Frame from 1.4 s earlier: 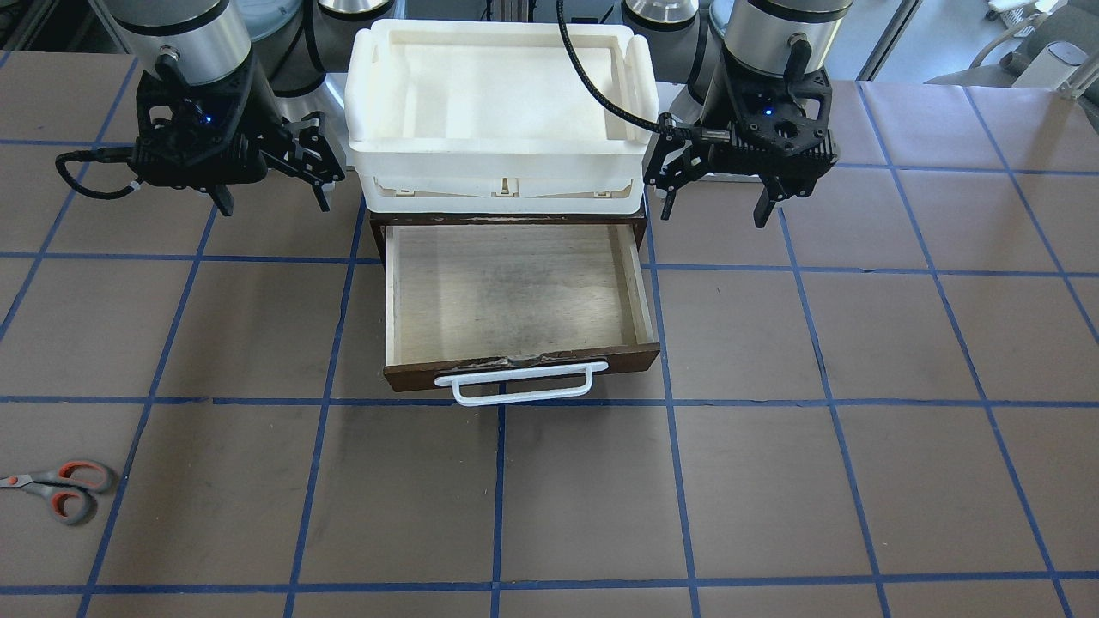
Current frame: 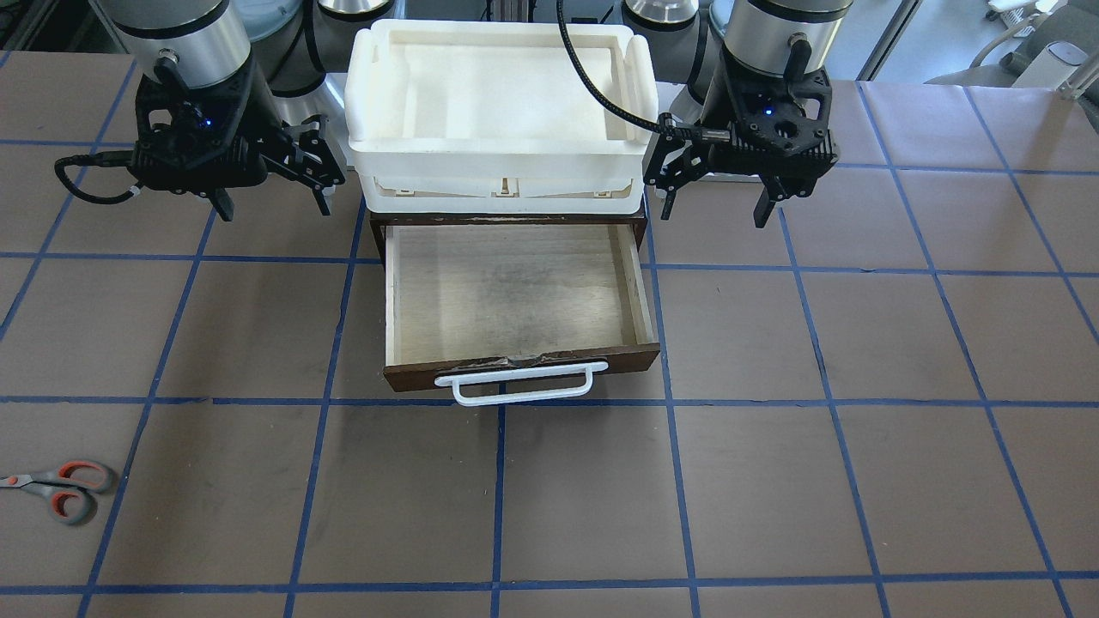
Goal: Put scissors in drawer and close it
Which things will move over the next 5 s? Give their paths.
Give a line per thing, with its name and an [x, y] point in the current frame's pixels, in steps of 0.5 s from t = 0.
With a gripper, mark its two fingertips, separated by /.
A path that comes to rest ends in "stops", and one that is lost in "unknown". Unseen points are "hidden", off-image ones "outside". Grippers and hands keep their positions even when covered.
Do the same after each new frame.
robot's right gripper: [327, 201]/[239, 207] [327, 204]/[240, 210] [316, 216]/[227, 230] [226, 246]/[143, 289] [135, 290]/[76, 357] [81, 347]/[43, 420] [62, 390]/[39, 461] [44, 408]/[25, 475] [44, 419]/[27, 485] [47, 427]/[30, 491] [58, 430]/[44, 493]

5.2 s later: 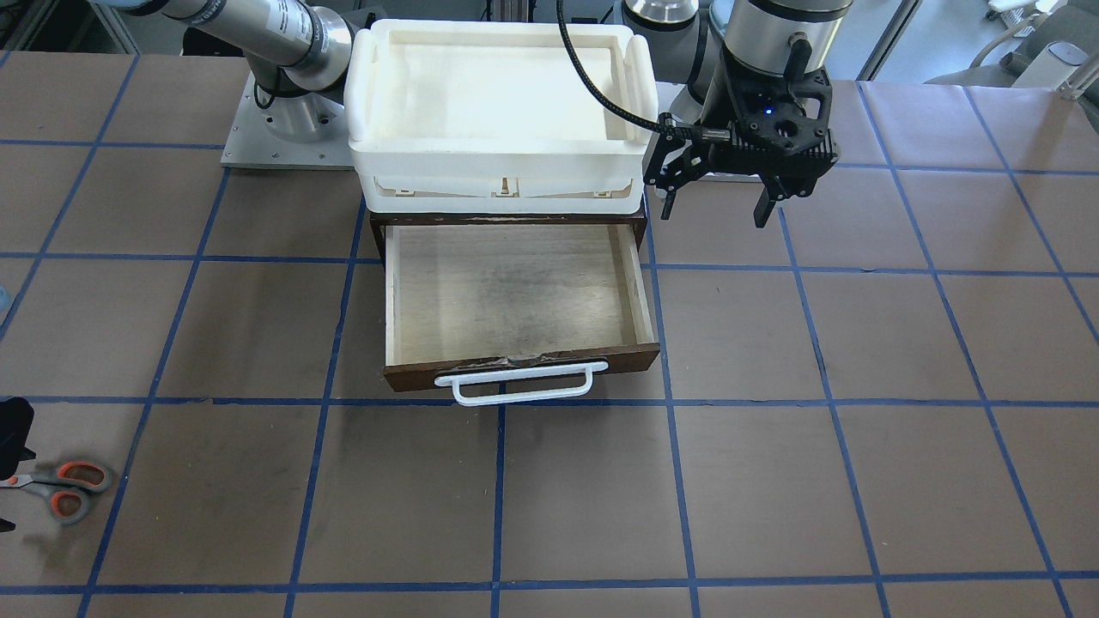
scissors with orange-grey handles: [31, 486] [32, 486] [34, 486] [37, 482] [89, 446] [141, 410] [262, 368] [417, 326] [506, 306] [526, 306] [540, 308]
robot's right gripper: [61, 430]/[48, 492] [68, 431]/[56, 490] [69, 445]/[63, 476] [65, 446]/[62, 467] [51, 436]/[48, 456] [110, 395]/[106, 417] [253, 342]/[249, 365] [408, 294]/[405, 316] [501, 274]/[499, 294] [532, 268]/[532, 287] [533, 275]/[535, 294]

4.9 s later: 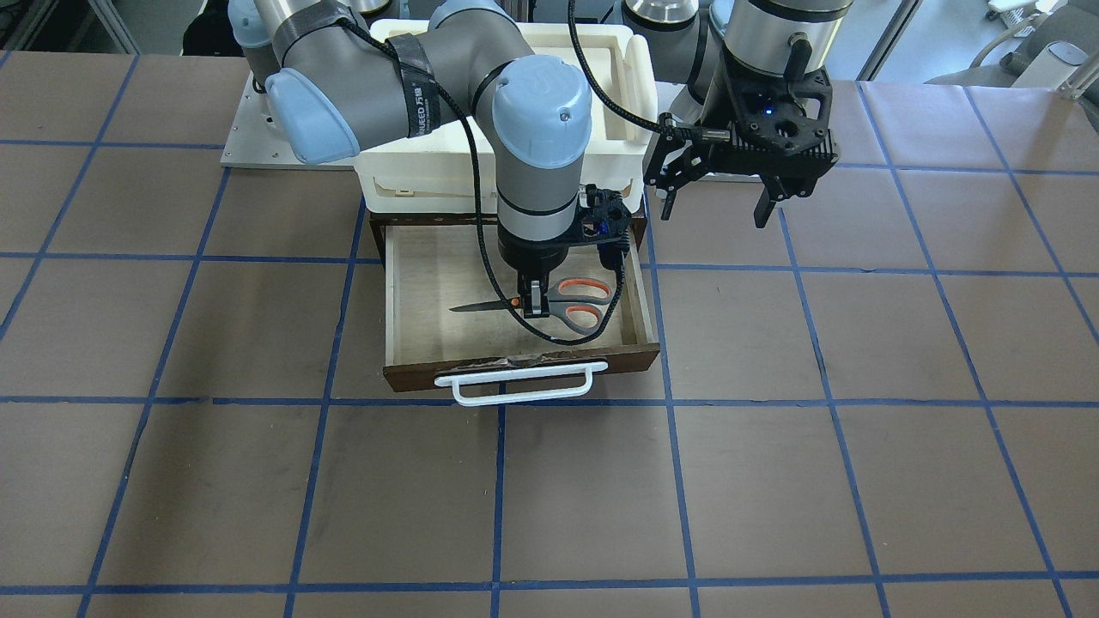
scissors with orange-grey handles: [541, 306] [539, 315] [537, 324] stops
robot's left gripper: [757, 215]/[670, 209] [757, 215]/[669, 209] [757, 215]/[670, 209] [757, 215]/[670, 209] [756, 214]/[669, 208] [748, 217]/[663, 211] [743, 222]/[658, 218] [701, 271]/[617, 272] [628, 353]/[546, 355] [592, 407]/[516, 409] [584, 418]/[515, 421]
robot's right gripper: [534, 273]/[535, 292] [530, 280]/[532, 299] [528, 273]/[532, 318] [488, 272]/[472, 338] [462, 263]/[392, 311] [339, 255]/[248, 280] [280, 237]/[189, 246] [278, 218]/[187, 224] [281, 208]/[189, 212] [307, 202]/[217, 205] [315, 203]/[226, 206]

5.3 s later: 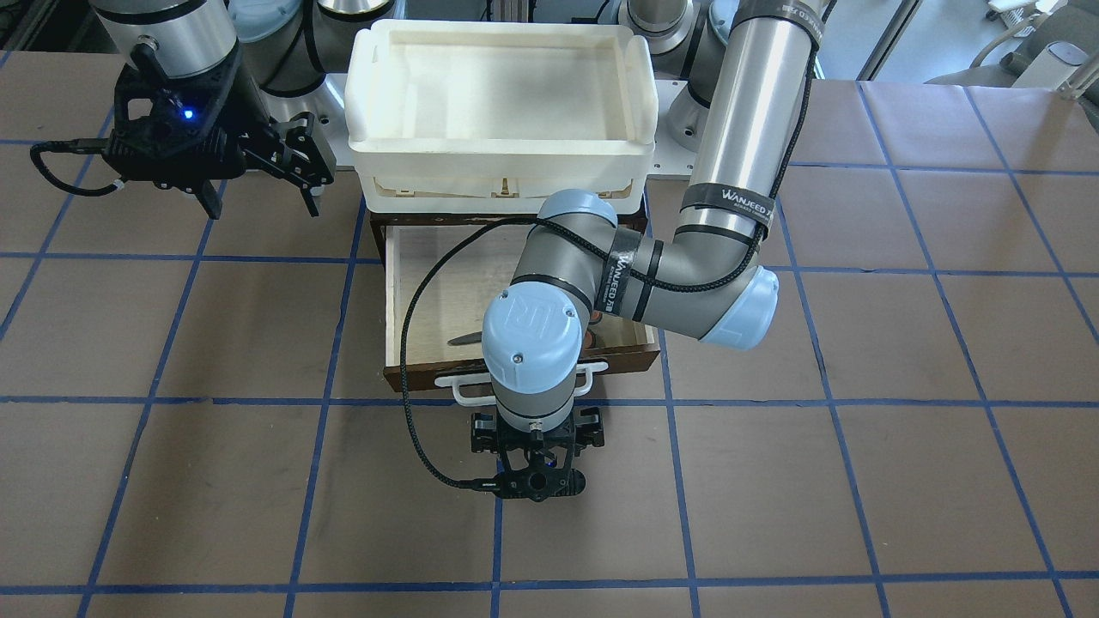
scissors with orange-grey handles: [536, 328] [535, 325] [534, 323] [533, 317] [532, 304] [531, 295] hidden hidden hidden hidden hidden
wooden drawer with white handle: [517, 306] [516, 304] [516, 302] [515, 297] [514, 286] [513, 274] [512, 259] [510, 244] stops
robot's left gripper: [578, 423]/[511, 427] [565, 421]/[500, 428] [556, 404]/[492, 413] [547, 387]/[483, 397] [542, 368]/[475, 377] [545, 346]/[479, 355] [543, 311]/[477, 320] [546, 272]/[483, 280] [546, 258]/[483, 265] [546, 253]/[483, 260] [539, 279]/[470, 285]

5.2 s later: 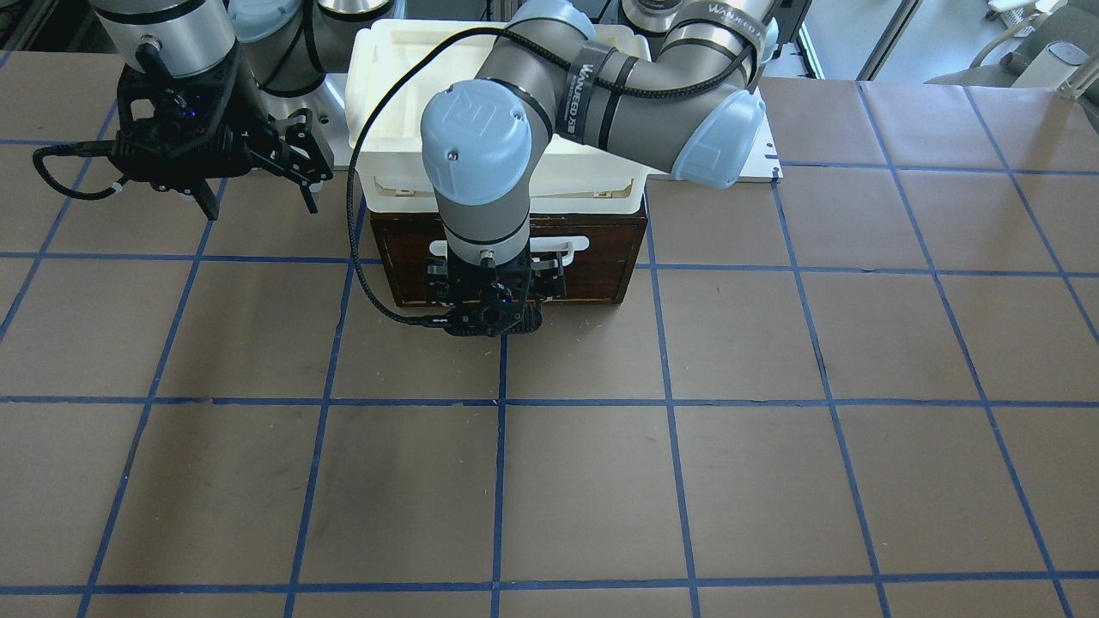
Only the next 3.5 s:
robot's left gripper: [540, 288]/[468, 292] [544, 281]/[464, 281] [563, 271]/[482, 272] [630, 249]/[547, 248] [742, 216]/[656, 212] [785, 215]/[697, 212] [784, 209]/[697, 205] [782, 204]/[696, 199]

